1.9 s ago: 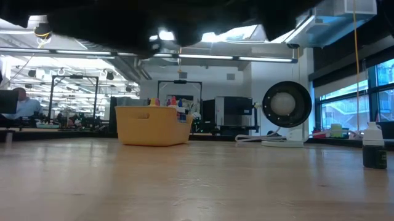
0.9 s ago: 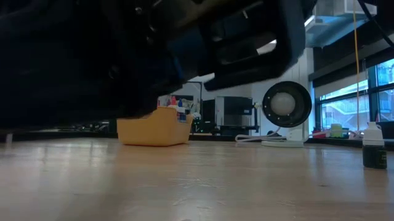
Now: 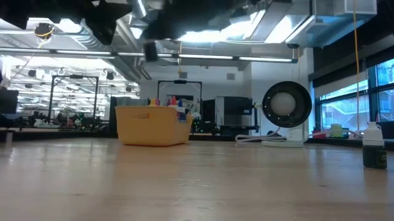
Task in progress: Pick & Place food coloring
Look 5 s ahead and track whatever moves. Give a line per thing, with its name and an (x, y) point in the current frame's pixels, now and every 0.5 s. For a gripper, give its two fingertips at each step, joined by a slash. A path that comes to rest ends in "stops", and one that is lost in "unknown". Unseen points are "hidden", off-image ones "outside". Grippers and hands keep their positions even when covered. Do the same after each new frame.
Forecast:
dark food coloring bottle: (150, 47) (166, 94) (173, 112) hidden hidden hidden hidden hidden hidden hidden hidden
green food coloring bottle: (374, 147) (374, 147) (374, 147) (374, 147) (374, 147) (374, 147) (374, 147) (374, 147) (374, 147) (374, 147) (315, 124)
robot's left gripper: (131, 7)/outside (131, 12)/outside (132, 14)/(125, 0) (133, 15)/(126, 2) (133, 15)/(126, 3) (133, 16)/(126, 4) (133, 17)/(126, 5) (133, 17)/(126, 5) (134, 20)/(127, 9) stops
robot's right gripper: (143, 34)/(141, 36) (160, 84)/(162, 84) (166, 110)/(168, 110) (166, 116)/(168, 115) (167, 121)/(169, 121) (165, 106)/(168, 106) (274, 56)/(254, 67) (377, 99)/(344, 107) (377, 121)/(346, 120) (386, 147)/(354, 143) (374, 150)/(360, 148)

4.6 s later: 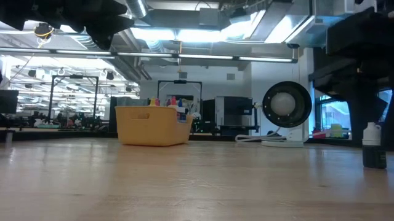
green food coloring bottle: (374, 147) (300, 118) (227, 90) (179, 87) (176, 113) (180, 122) hidden hidden hidden hidden hidden
robot's left gripper: (134, 23)/(127, 12) (134, 23)/(127, 12) (133, 23)/(126, 12) (133, 27)/(126, 17) (132, 29)/(125, 20) stops
robot's right gripper: (389, 151)/(360, 147) (352, 138)/(341, 137) (217, 59)/(215, 60) (171, 92)/(172, 92) (169, 115)/(170, 115) (170, 124)/(171, 122) (174, 94)/(176, 93) (280, 41)/(265, 49) outside/(380, 83) outside outside/(389, 155)

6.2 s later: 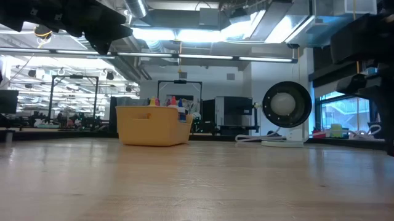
robot's left gripper: (132, 32)/(126, 22) (132, 31)/(125, 21) (132, 32)/(125, 22) (131, 35)/(125, 26) (131, 35)/(125, 26) (131, 35)/(125, 26) (131, 34)/(125, 26) (134, 37)/(129, 29) (137, 45)/(136, 40) stops
robot's right gripper: outside (263, 101)/(259, 101) (186, 78)/(186, 78) (172, 114)/(172, 113) (172, 125)/(174, 123) (190, 82)/(190, 82) (346, 46)/(327, 59) outside outside outside outside

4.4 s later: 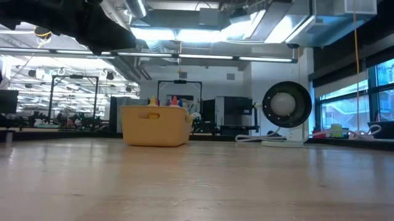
red food coloring bottle: hidden hidden hidden hidden hidden (297, 64) (215, 94) (195, 123) (191, 138) stops
robot's right gripper: outside outside outside outside outside (303, 72)/(299, 71) (201, 89)/(200, 90) (194, 139)/(193, 138) (195, 140)/(192, 138) (230, 87)/(226, 87) (291, 58)/(283, 64)

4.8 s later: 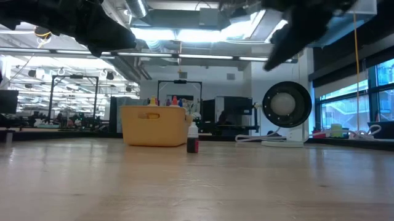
red food coloring bottle: (193, 139) (193, 139) (193, 139) (193, 139) (193, 139) (193, 139) (193, 139) (193, 139) (186, 108) (178, 85) hidden
robot's left gripper: (137, 45)/(136, 39) (137, 44)/(136, 37) (139, 39)/(139, 26) (178, 6)/outside (201, 77)/(199, 70) (200, 115)/(199, 113) (196, 132)/(195, 133) (195, 131)/(195, 131) (197, 120)/(197, 120) (178, 75)/(179, 74) (169, 109)/(170, 109)
robot's right gripper: (271, 63)/(265, 69) (294, 47)/(287, 54) (294, 51)/(286, 57) (290, 53)/(283, 58) (290, 53)/(283, 59) (290, 54)/(283, 59) (290, 54)/(283, 59) (290, 54)/(283, 59) (291, 55)/(284, 60) (292, 58)/(285, 62) (290, 72)/(285, 73)

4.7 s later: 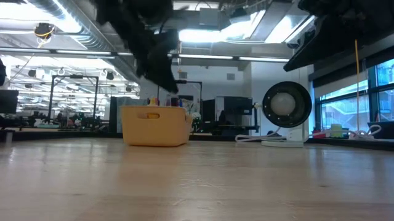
robot's left gripper: (175, 90)/(177, 90) (164, 114)/(165, 114) (162, 116)/(164, 115) (162, 116)/(164, 115) (169, 100)/(173, 98) (180, 54)/(181, 47) (180, 36)/(179, 27) (179, 37)/(180, 29) stops
robot's right gripper: (292, 66)/(286, 69) (289, 71)/(285, 73) (290, 71)/(285, 73) (291, 69)/(285, 71) (293, 50)/(284, 56) outside/(342, 19) outside outside outside outside outside

